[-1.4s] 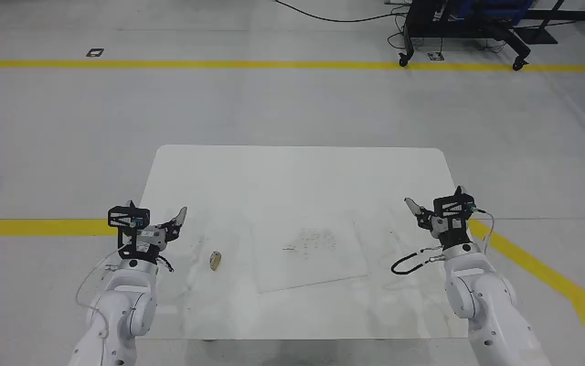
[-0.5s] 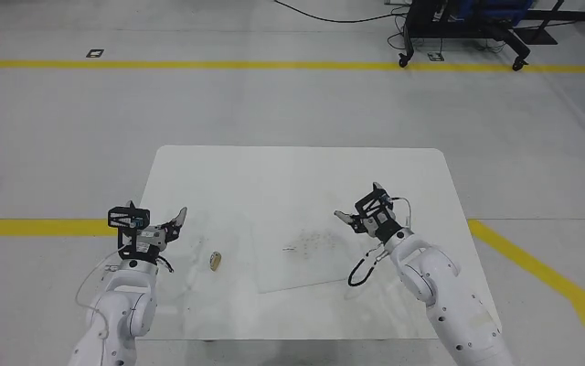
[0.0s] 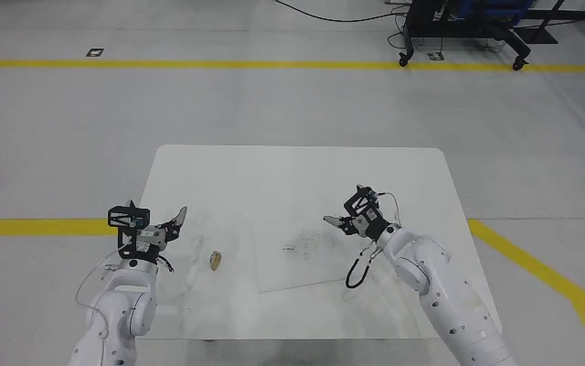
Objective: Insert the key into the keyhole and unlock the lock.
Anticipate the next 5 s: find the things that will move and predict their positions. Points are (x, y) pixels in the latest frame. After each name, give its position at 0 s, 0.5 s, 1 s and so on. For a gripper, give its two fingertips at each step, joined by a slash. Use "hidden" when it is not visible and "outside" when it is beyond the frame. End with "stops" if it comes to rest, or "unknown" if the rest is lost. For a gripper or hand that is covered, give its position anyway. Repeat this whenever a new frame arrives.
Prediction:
small silver key: (289, 249) hidden hidden hidden (286, 237) (290, 226) (294, 220) (298, 215) (301, 211) (302, 208) (295, 211)
white sheet of paper: (307, 250) (307, 249) (306, 249) (306, 246) (307, 238) (312, 233) (316, 242) stops
robot's left gripper: (132, 203)/(191, 210) (132, 203)/(191, 210) (132, 203)/(191, 210) (132, 203)/(191, 210) (133, 203)/(192, 210) (201, 187)/(249, 223) (236, 191)/(267, 233) (231, 178)/(271, 217) (225, 173)/(272, 209) (227, 179)/(244, 203) (244, 187)/(250, 204)
robot's right gripper: (323, 220)/(360, 188) (294, 258)/(302, 214) (284, 252)/(285, 242) (282, 239)/(282, 239) (285, 238)/(285, 237) (287, 228)/(287, 227) (293, 220)/(293, 220) (293, 222)/(293, 222) (293, 225)/(293, 224) (313, 196)/(313, 195) (298, 205)/(298, 205)

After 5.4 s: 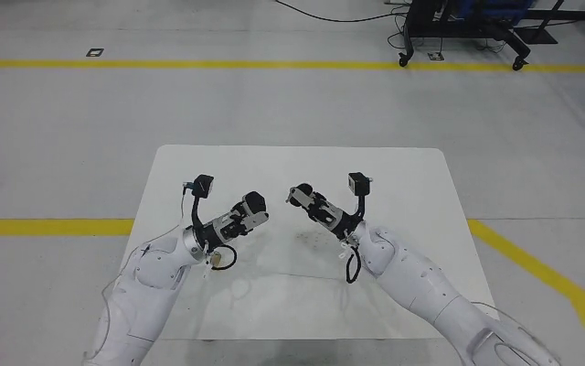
small silver key: (289, 199) (284, 199) (279, 203) (278, 201) (276, 200) (273, 198) (269, 197) (276, 208) (285, 223) (293, 237) (294, 239)
robot's left gripper: (263, 199)/(264, 218) (275, 205)/(278, 214) (278, 208)/(280, 211) (273, 202)/(273, 203) (272, 201)/(276, 207) (273, 201)/(277, 210) (273, 203)/(274, 203) (271, 199)/(271, 199) (288, 233)/(288, 233) (292, 238)/(292, 239) (294, 240)/(294, 241)
robot's right gripper: (292, 190)/(292, 190) (287, 191)/(287, 191) (280, 196)/(280, 196) (282, 198)/(282, 198) (281, 200)/(281, 199) (278, 203)/(278, 203) (279, 209)/(277, 202) (287, 219)/(281, 200) (302, 256)/(302, 224) (294, 245)/(294, 235) (292, 241)/(292, 240)

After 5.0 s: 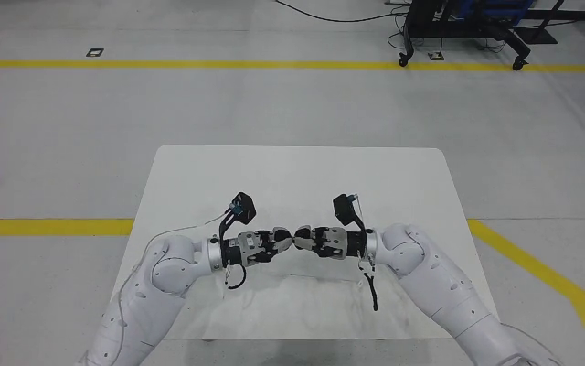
small silver key: (294, 239) (296, 239) (319, 217) (328, 209) stops
brass padlock: hidden hidden (216, 261) (216, 261) (216, 261) (216, 261) (216, 261) (218, 261) (221, 260) (228, 243) (237, 227)
robot's left gripper: (294, 240)/(294, 241) (291, 232)/(295, 239) (272, 211)/(290, 245) (243, 188)/(271, 228) (175, 216)/(220, 251) (196, 238)/(230, 272) (211, 251)/(224, 264) (217, 257)/(219, 259) (220, 257)/(221, 258) (229, 244)/(230, 245) (233, 226)/(234, 227)
robot's right gripper: (292, 241)/(292, 240) (296, 240)/(296, 240) (330, 212)/(330, 212) stops

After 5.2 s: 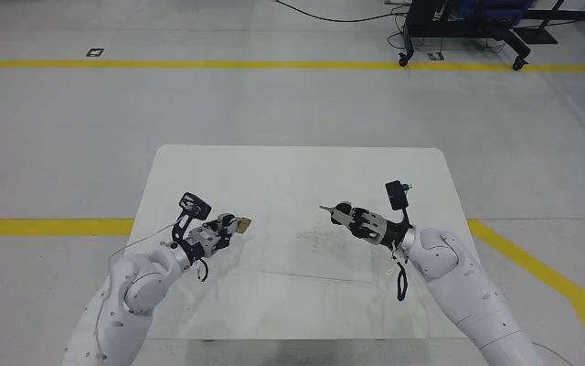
small silver key: (328, 209) (328, 209) (312, 197) (287, 182) (268, 189) (267, 194) (284, 197) (303, 212) (303, 220) stops
brass padlock: (240, 224) (245, 204) (255, 206) (261, 211) (254, 212) (244, 212) (253, 206) (271, 201) (281, 199) stops
robot's left gripper: (239, 221)/(239, 222) (242, 197)/(242, 197) (249, 197)/(249, 197) (260, 207)/(259, 207) (256, 205)/(255, 205) (248, 199)/(248, 199) (256, 191)/(256, 191) (272, 195)/(272, 195) (281, 195)/(281, 195) (286, 189)/(286, 189) (291, 195)/(291, 195)
robot's right gripper: (331, 212)/(331, 211) (331, 212)/(331, 211) (313, 198)/(313, 198) (289, 182)/(289, 182) (268, 191)/(268, 191) (273, 195)/(273, 194) (287, 193)/(286, 193) (315, 209)/(315, 209) (302, 219)/(302, 219) (306, 225)/(306, 225) (304, 224)/(304, 224)

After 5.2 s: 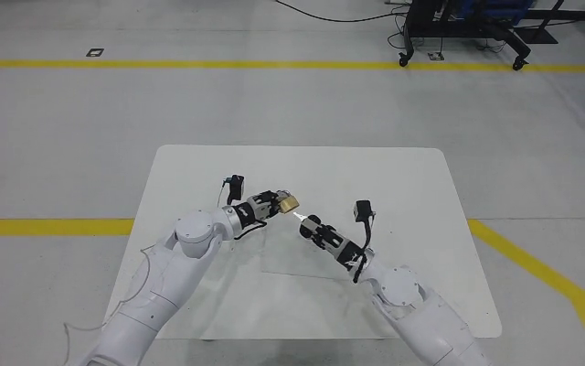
small silver key: (301, 217) (297, 216) (298, 213) (299, 212) (298, 212) (297, 212) (298, 206) (297, 203) (293, 204) (290, 203) (288, 201)
robot's right gripper: (302, 219)/(302, 220) (298, 219)/(298, 219) (298, 213)/(298, 213) (300, 214)/(300, 214) (299, 215)/(299, 215) (297, 213)/(297, 213) (303, 206)/(303, 206) (297, 204)/(297, 204) (292, 206)/(292, 207) (291, 203)/(291, 204) (288, 202)/(292, 217)

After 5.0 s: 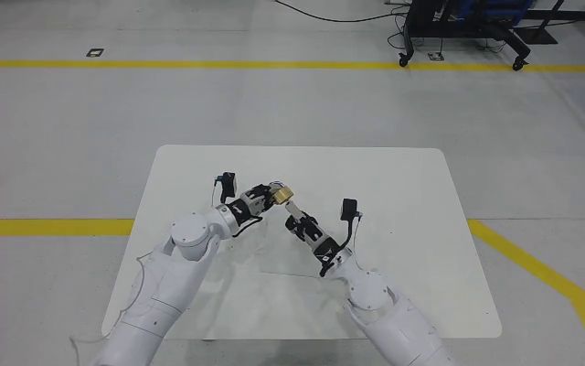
small silver key: (288, 201) (287, 200) (290, 201) (291, 203) (292, 204) (294, 202) (292, 206) (301, 237) (306, 256) stops
brass padlock: (281, 192) (280, 191) (283, 192) (286, 193) (286, 194) (287, 194) (286, 196) (297, 224) (307, 244) stops
robot's left gripper: (283, 185)/(283, 185) (282, 184)/(282, 184) (285, 184)/(285, 184) (288, 185)/(288, 185) (289, 186)/(289, 186) (290, 186)/(290, 186) (287, 183)/(287, 183) (294, 198)/(294, 198) (314, 238)/(315, 238) (298, 238)/(321, 228) (284, 196)/(300, 198)
robot's right gripper: (288, 202)/(292, 217) (289, 204)/(291, 223) (302, 195)/(284, 228) (299, 196)/(290, 213) (294, 203)/(293, 204) (295, 201)/(294, 201) (293, 201)/(293, 202) (356, 181)/(323, 222) (376, 177)/(335, 218) (376, 177)/(335, 218) (383, 171)/(341, 209)

